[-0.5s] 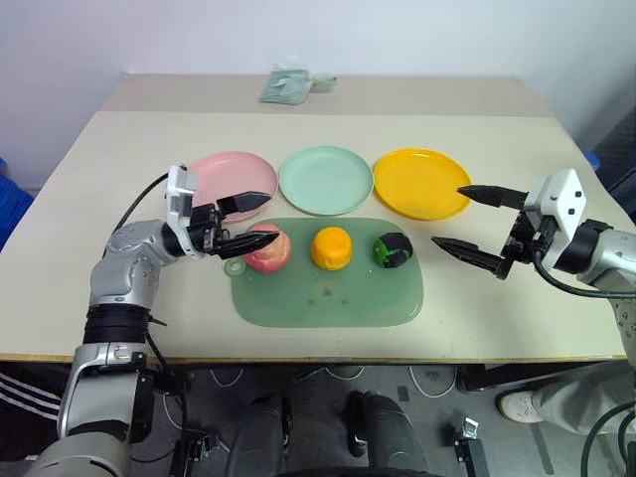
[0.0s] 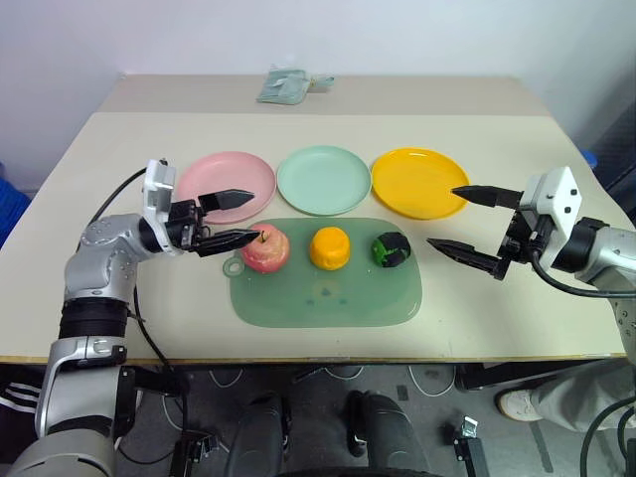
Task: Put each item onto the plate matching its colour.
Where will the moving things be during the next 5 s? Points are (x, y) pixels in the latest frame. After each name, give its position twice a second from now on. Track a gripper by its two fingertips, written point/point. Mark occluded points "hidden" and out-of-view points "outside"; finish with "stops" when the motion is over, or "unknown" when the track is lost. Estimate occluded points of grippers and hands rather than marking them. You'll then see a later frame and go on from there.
red apple: (266, 248) (266, 248) (266, 248) (269, 248) (250, 184) (226, 171) (213, 173) (207, 174) stops
yellow-orange fruit: (331, 248) (331, 248) (331, 248) (331, 248) (331, 248) (331, 248) (331, 248) (327, 248) (327, 248) (324, 248) (364, 167)
left gripper: (254, 196)/(261, 233) (261, 204)/(268, 242) (268, 213)/(275, 252) (279, 220)/(284, 256) (249, 158)/(270, 184) (218, 149)/(247, 162) (199, 136)/(238, 151) (245, 186)/(251, 219) (235, 200)/(240, 238) (233, 210)/(237, 252) (235, 181)/(250, 215)
right gripper: (451, 191)/(426, 240) (417, 198)/(396, 250) (383, 205)/(366, 260) (375, 205)/(358, 260) (393, 170)/(365, 219) (398, 154)/(367, 198) (397, 154)/(367, 199) (377, 179)/(351, 222) (326, 206)/(301, 241) (328, 225)/(308, 261) (373, 154)/(347, 178)

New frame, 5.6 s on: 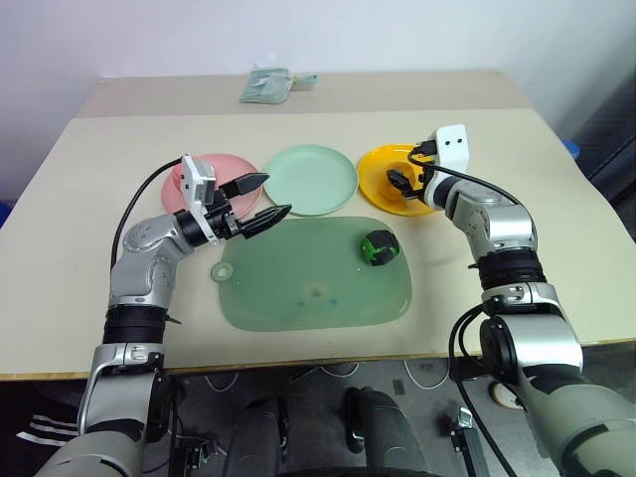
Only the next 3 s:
red apple: (194, 179) (201, 177) (203, 176) stops
green and black fruit: (380, 247) (384, 248) (387, 248) (382, 239) (366, 221) (330, 196) (313, 187)
left gripper: (269, 176)/(292, 206) (264, 207)/(270, 245) (257, 218)/(258, 257) (254, 203)/(260, 242) (250, 184)/(264, 220) (245, 185)/(265, 219) (243, 192)/(262, 226)
right gripper: (410, 156)/(387, 172) (401, 184)/(373, 213) (393, 222)/(374, 257) (382, 223)/(369, 252) (364, 205)/(353, 231) (345, 163)/(321, 192) (349, 152)/(321, 182)

